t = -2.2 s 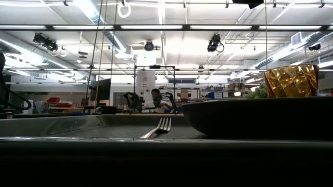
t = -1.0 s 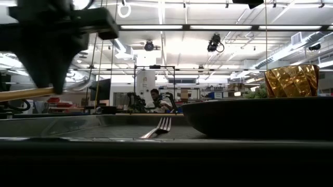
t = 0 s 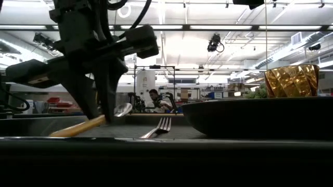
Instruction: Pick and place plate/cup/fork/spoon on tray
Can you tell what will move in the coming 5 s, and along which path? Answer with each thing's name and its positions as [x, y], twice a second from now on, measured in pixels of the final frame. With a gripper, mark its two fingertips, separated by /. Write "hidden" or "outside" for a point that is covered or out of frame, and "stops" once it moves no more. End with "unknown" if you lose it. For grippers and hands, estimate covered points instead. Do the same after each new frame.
spoon with wooden handle: [92, 123] [103, 126] [112, 129] stops
robot's left gripper: [99, 121]/[109, 118] [95, 123]/[113, 117] [114, 97]/[131, 88] [165, 76]/[176, 70] [185, 102]/[198, 95] [180, 108]/[194, 102] [178, 110]/[193, 103] [182, 108]/[187, 106] [183, 116]/[184, 116] [172, 120]/[173, 119] [170, 120]/[170, 120]
robot's right gripper: outside/[234, 3] outside/[234, 3] [241, 7]/[237, 10] outside outside stops

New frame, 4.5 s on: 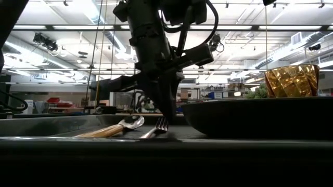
robot's left gripper: [172, 120]/[173, 119] [170, 120]/[170, 120] [173, 105]/[174, 105] [179, 60]/[179, 59] [180, 34]/[180, 33] [178, 4]/[178, 4] outside outside outside outside [134, 19]/[134, 19]
robot's right gripper: outside outside outside [265, 10]/[258, 17] [276, 8]/[267, 17] outside outside/[286, 5] [279, 11]/[270, 20] stops

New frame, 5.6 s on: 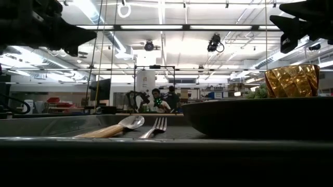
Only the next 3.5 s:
robot's left gripper: [97, 34]/[97, 33] [86, 41]/[86, 40] [87, 35]/[87, 34] stops

